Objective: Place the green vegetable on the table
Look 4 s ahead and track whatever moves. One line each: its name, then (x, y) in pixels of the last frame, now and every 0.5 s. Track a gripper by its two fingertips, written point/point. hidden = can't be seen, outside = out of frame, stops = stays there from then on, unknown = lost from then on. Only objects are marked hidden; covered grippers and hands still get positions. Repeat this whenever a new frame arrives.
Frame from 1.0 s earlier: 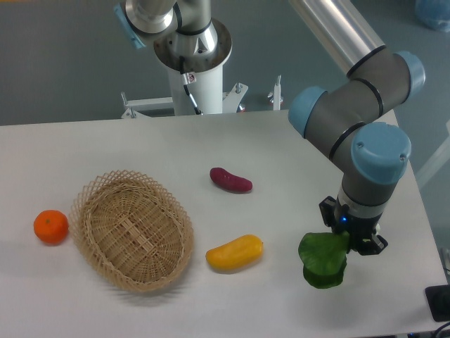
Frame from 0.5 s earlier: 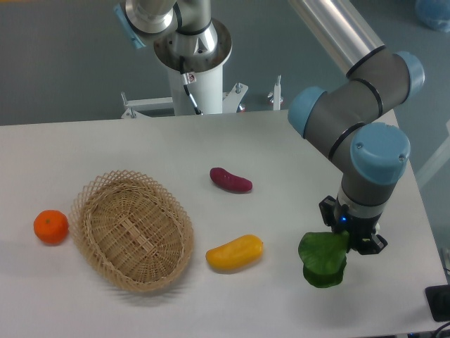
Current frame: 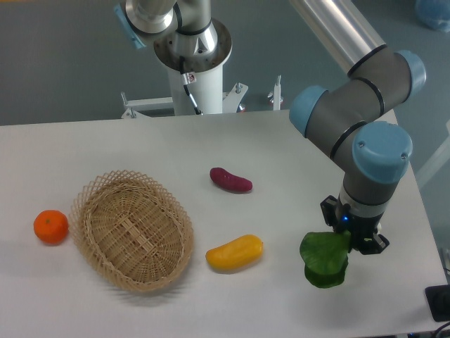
green bok choy: (335, 255) (333, 251) (316, 234) (298, 231) (289, 247) (284, 264) (282, 267) stops
gripper: (350, 247)/(339, 238) (349, 244)/(339, 235) (331, 229)/(321, 220) (310, 220)/(302, 211) (303, 242)/(292, 233) (315, 252)/(284, 229) (321, 257)/(288, 234) (334, 262)/(299, 237) (353, 263)/(317, 236)

